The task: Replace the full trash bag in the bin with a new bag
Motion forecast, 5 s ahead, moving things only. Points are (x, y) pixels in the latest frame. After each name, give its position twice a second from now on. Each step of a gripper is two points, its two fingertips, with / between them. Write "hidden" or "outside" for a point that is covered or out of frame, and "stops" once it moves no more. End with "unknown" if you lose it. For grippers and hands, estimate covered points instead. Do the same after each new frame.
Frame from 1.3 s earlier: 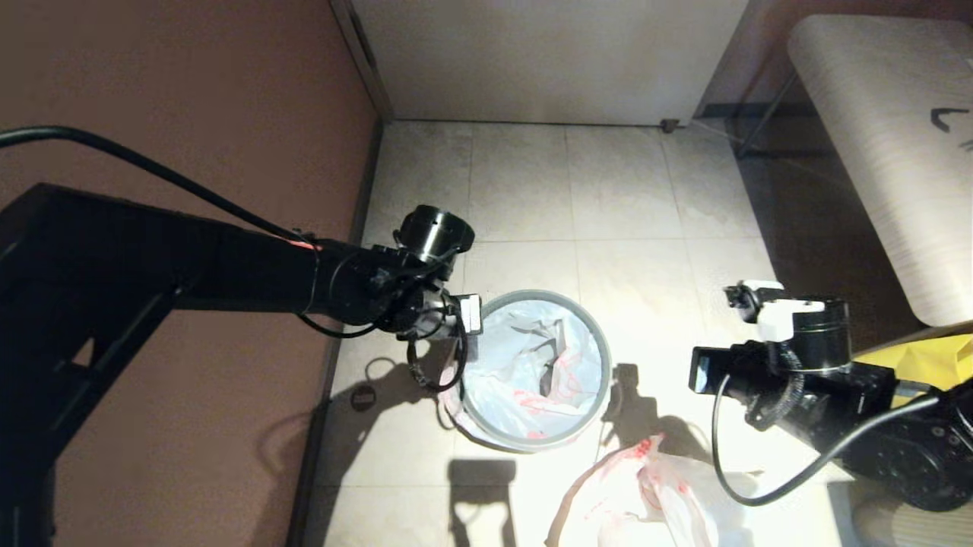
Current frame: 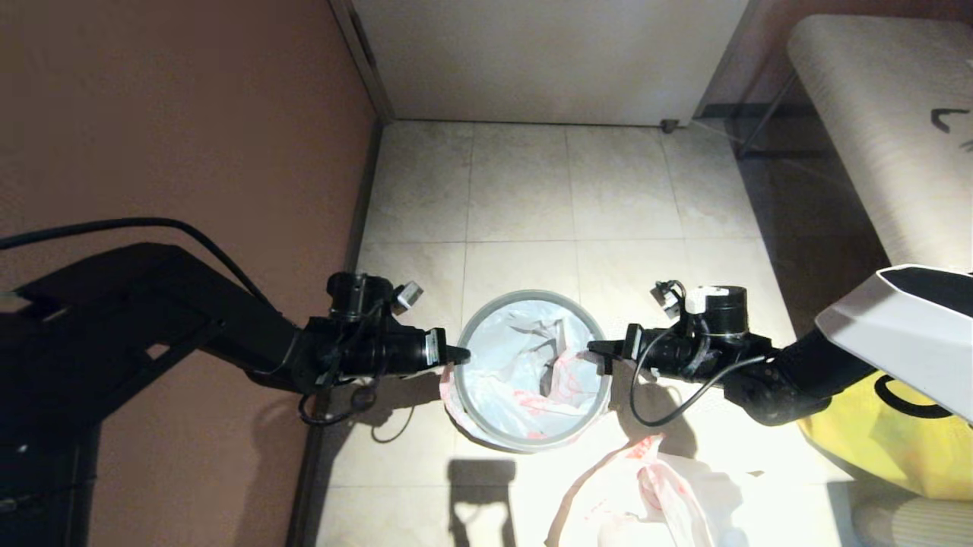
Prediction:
robot's left gripper: (467, 355)/(468, 355) (468, 363)/(469, 362) (467, 365)/(467, 364) (477, 350)/(478, 349) (462, 313)/(463, 313) (385, 278)/(387, 278) (297, 274)/(299, 274) (155, 319)/(158, 318) outside outside outside
robot's right gripper: (592, 345)/(592, 345) (597, 352)/(597, 352) (594, 355)/(594, 355) (593, 351)/(593, 351) (615, 305)/(615, 305) (751, 278)/(753, 279) (874, 285)/(875, 286) outside outside outside outside

